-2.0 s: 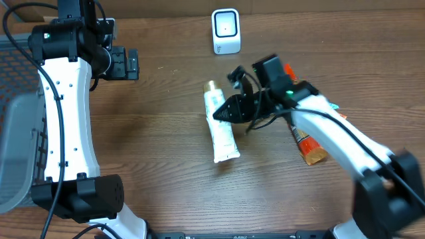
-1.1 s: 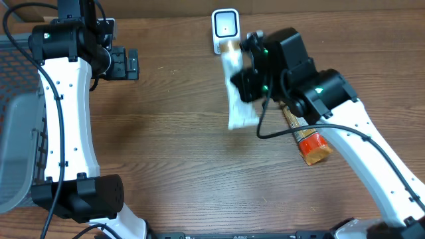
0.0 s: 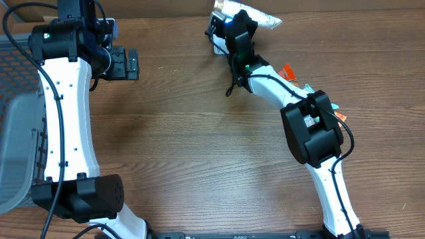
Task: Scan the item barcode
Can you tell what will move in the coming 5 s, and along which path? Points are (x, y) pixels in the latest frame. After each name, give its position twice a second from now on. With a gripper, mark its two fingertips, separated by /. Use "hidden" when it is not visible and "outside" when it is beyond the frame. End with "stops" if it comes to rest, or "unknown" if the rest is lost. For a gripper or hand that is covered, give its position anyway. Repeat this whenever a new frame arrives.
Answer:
white tube with gold cap: (248, 13) (243, 18) (247, 27) (265, 58) (265, 128) (268, 142) (274, 136) (276, 145) (291, 139) (311, 137) (314, 137)
long pasta packet with red ends: (299, 115) (299, 115) (299, 115) (299, 115) (299, 115) (299, 115) (299, 115) (299, 115) (302, 114) (316, 110) (317, 110)
teal packet: (316, 103) (316, 103) (316, 103) (316, 103) hidden hidden (316, 103) (316, 103) hidden (334, 96) (336, 96)
small orange packet: (333, 124) (333, 124) (333, 124) (333, 124) hidden hidden (333, 124) hidden (335, 125) (353, 119) (355, 118)
right gripper: (242, 11)/(255, 23) (238, 15)/(251, 25) (242, 23)/(254, 32) (247, 62)/(266, 54) (254, 123)/(269, 117) (260, 134)/(274, 131) (267, 129)/(282, 127) (268, 139)/(283, 136) (285, 133)/(299, 131) (303, 133)/(318, 129) (307, 115)/(345, 117)

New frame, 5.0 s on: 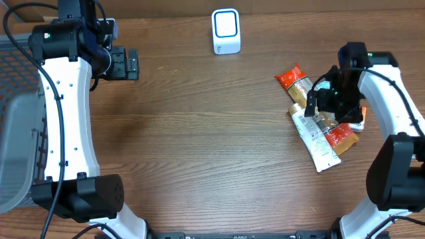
right gripper: (307, 115)/(345, 117) (302, 98)/(325, 83) (311, 110)/(324, 90) (320, 123)/(323, 97) (323, 123)/(342, 104) (323, 119)/(368, 111) (318, 126)/(362, 115) (312, 133)/(354, 120) (305, 136)/(345, 125) (302, 138)/(340, 128) (301, 139)/(338, 129)

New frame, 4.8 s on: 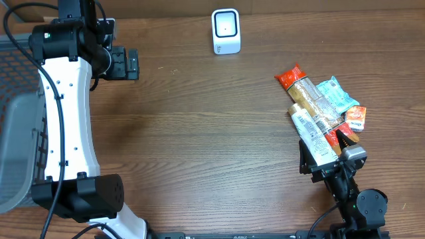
left gripper: (81, 52)/(133, 51) (81, 52)/(133, 51) (81, 52)/(133, 51) (91, 51)/(144, 51) (98, 41)/(152, 41) (101, 64)/(154, 65) (109, 102)/(158, 103) (118, 131)/(163, 132) (125, 137)/(167, 139) stops

